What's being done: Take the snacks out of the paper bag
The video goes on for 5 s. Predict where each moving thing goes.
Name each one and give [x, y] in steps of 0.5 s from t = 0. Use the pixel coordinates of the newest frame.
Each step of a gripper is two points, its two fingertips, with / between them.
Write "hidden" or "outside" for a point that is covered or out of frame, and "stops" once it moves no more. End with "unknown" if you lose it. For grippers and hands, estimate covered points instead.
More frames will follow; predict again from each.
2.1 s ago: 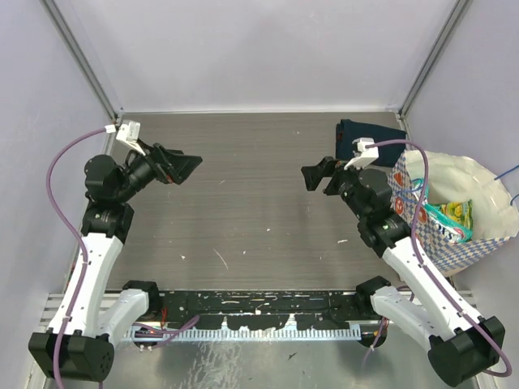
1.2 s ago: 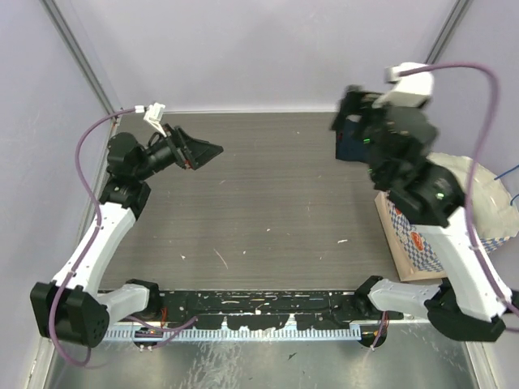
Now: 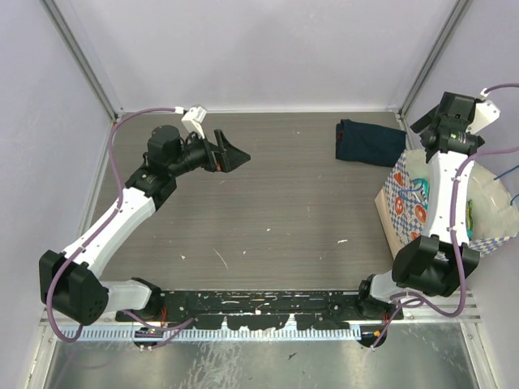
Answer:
checkered paper bag: [446, 212] [446, 212] [418, 196] [336, 158] [264, 154] [263, 153] [263, 153] [263, 153] [262, 152] [263, 137] [269, 120]
yellow-green candy packet: [453, 217] [453, 217] [427, 186] [341, 147] [275, 142] [272, 141] [272, 141] [272, 141] [271, 140] [271, 127] [276, 113]
teal candy packet: [420, 196] [420, 196] hidden hidden [244, 158] [245, 157] [245, 157] [245, 157] [244, 157] [245, 146] [251, 127]
teal candy packet: [446, 227] [446, 227] [434, 203] [349, 154] [281, 152] [277, 154] [277, 154] [277, 154] [275, 154] [276, 142] [283, 131]
robot's left gripper: [231, 153]/[249, 156] [229, 156]/[248, 158] [211, 142]/[235, 143] [169, 134]/[200, 129] [140, 145]/[170, 133] [185, 124]/[215, 122] [207, 113]/[236, 119] [210, 119]/[234, 125] [219, 129]/[220, 129] [223, 115]/[223, 115] [236, 118]/[237, 118]
robot's right gripper: [424, 132]/[445, 156] [420, 143]/[430, 157] [369, 146]/[369, 146] [279, 150]/[279, 150] [214, 130]/[218, 130] [220, 120]/[250, 111] [291, 113]/[324, 113] [301, 135]/[327, 132] [311, 135]/[312, 135] [309, 115]/[309, 115] [310, 116]/[310, 116]

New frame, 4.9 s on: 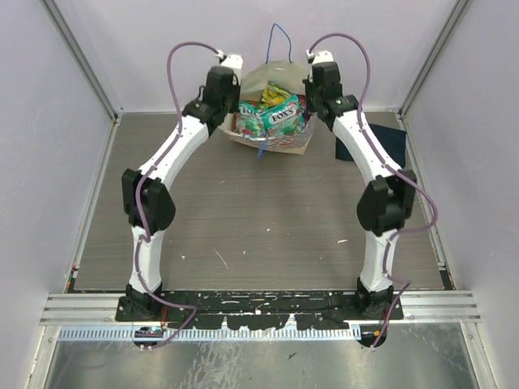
checkered paper bag: [270, 109] [266, 151] [271, 159] [279, 147] [284, 139] stops
yellow-green candy packet: [276, 98] [278, 158] [278, 175] [284, 166] [287, 157] [285, 157] [285, 157] [285, 157] [285, 159] [280, 171] [259, 217]
teal candy packet: [251, 120] [254, 150] hidden [269, 152] [265, 152] [259, 152] stops
teal candy packet: [283, 117] [282, 172] [285, 180] [294, 164] [296, 153] [292, 154] [292, 154] [292, 154] hidden hidden [290, 155]
robot's left gripper: [234, 98]/[235, 99] [230, 153]/[230, 153] [222, 165]/[223, 165] [243, 166]/[243, 166] [239, 161]/[265, 165] [232, 193]/[257, 201] [236, 207]/[259, 215] [226, 203]/[251, 211] [219, 205]/[244, 213] [211, 201]/[238, 208] [195, 172]/[223, 172]
robot's right gripper: [311, 100]/[311, 100] [300, 166]/[300, 166] [313, 170]/[313, 170] [318, 156]/[318, 156] [303, 148]/[321, 146] [310, 182]/[329, 193] [294, 180]/[301, 193] [289, 161]/[290, 174] [287, 161]/[287, 162] [284, 174]/[284, 175] [273, 212]/[274, 213]

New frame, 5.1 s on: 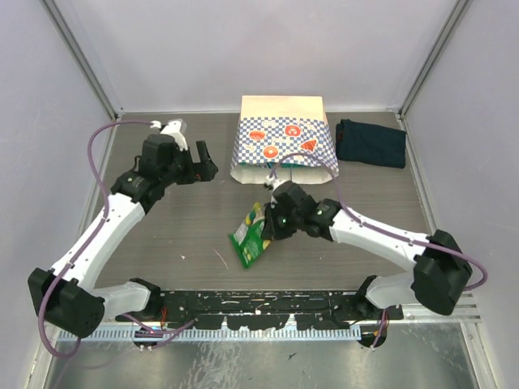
yellow-green candy packet: [251, 235] [219, 209] [194, 178] [199, 179] [200, 181] [196, 182] [190, 181] [174, 167] [157, 154] [146, 144] [146, 144]
robot's left gripper: [189, 171]/[216, 168] [158, 175]/[180, 159] [137, 182]/[147, 157] [151, 188]/[172, 168] [179, 197]/[206, 191] [188, 179]/[215, 178] [183, 180]/[209, 179] [162, 166]/[188, 164] [142, 152]/[167, 149] [138, 149]/[163, 147] [150, 110]/[176, 101]
robot's right gripper: [264, 235]/[265, 235] [233, 217]/[234, 216] [204, 166]/[204, 164] [199, 206]/[204, 178] [250, 184]/[269, 159] [259, 203]/[278, 183] [259, 203]/[279, 184] [257, 202]/[278, 186] [251, 210]/[269, 194] [251, 209]/[271, 194] [253, 174]/[279, 162]

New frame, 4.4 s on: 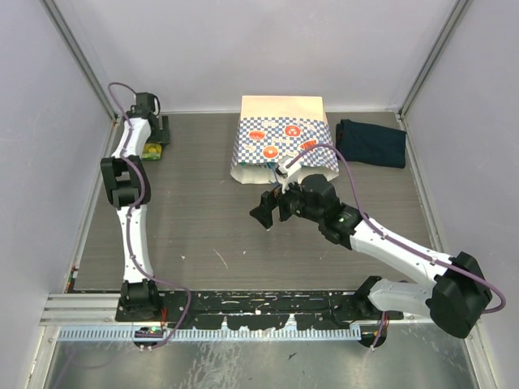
yellow-green candy packet: hidden hidden hidden hidden [261, 148] hidden hidden [258, 152] [245, 164] [187, 158] [172, 151]
robot's left gripper: [139, 146]/[163, 144] [137, 113]/[164, 105] [200, 148]/[224, 140] [223, 169]/[245, 163] [246, 181]/[264, 178] [246, 160]/[259, 150] [251, 155]/[261, 145] [254, 151]/[255, 150] [247, 168]/[247, 168] [173, 157]/[173, 157] [169, 137]/[169, 137]
robot's right gripper: [251, 212]/[270, 196] [247, 183]/[270, 170] [268, 170]/[290, 159] [270, 163]/[270, 163] [247, 135]/[247, 135] [242, 142]/[242, 142] [248, 135]/[248, 135] [253, 138]/[253, 138] [256, 132]/[256, 132] [266, 136]/[266, 136] [265, 137]/[266, 137]

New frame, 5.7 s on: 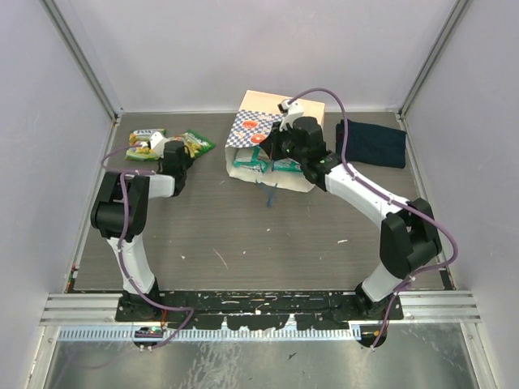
teal candy packet: [251, 157] [251, 157] [251, 157] [251, 157] [251, 157] [251, 157] [251, 157] [251, 156] [246, 167] [223, 186] [189, 199]
robot's left gripper: [185, 155]/[186, 154] [188, 160]/[188, 160] [193, 160]/[196, 153] [189, 172]/[202, 151] [224, 192]/[236, 182] [250, 178]/[260, 170] [250, 174]/[260, 166] [254, 165]/[258, 162] [245, 172]/[245, 172] [218, 183]/[218, 183] [156, 187]/[156, 186]
robot's right gripper: [262, 144]/[262, 144] [260, 149]/[260, 149] [259, 150]/[259, 150] [260, 150]/[260, 150] [258, 147]/[258, 147] [259, 147]/[259, 147] [260, 149]/[260, 149] [259, 148]/[259, 148] [258, 149]/[258, 149] [257, 148]/[257, 148] [255, 153]/[255, 153]

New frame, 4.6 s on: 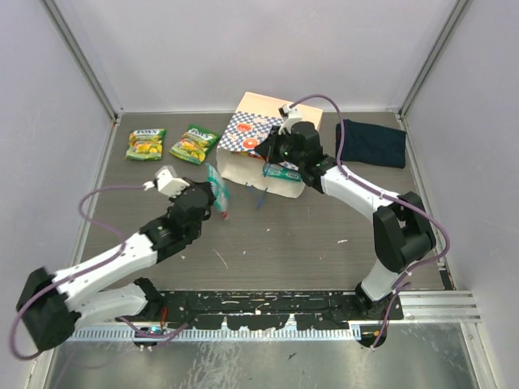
teal candy packet: [217, 190] [181, 202] [158, 202] [134, 203] [134, 198] [136, 193] hidden hidden hidden [138, 203] [135, 199]
robot's left gripper: [205, 182]/[206, 182] [146, 187]/[147, 187] [123, 196]/[123, 195] [141, 180]/[141, 180] [147, 166]/[147, 165] [139, 169]/[154, 168] [141, 160]/[170, 153] [168, 204]/[193, 193] [159, 214]/[181, 199] [155, 190]/[176, 174] [201, 189]/[225, 184]

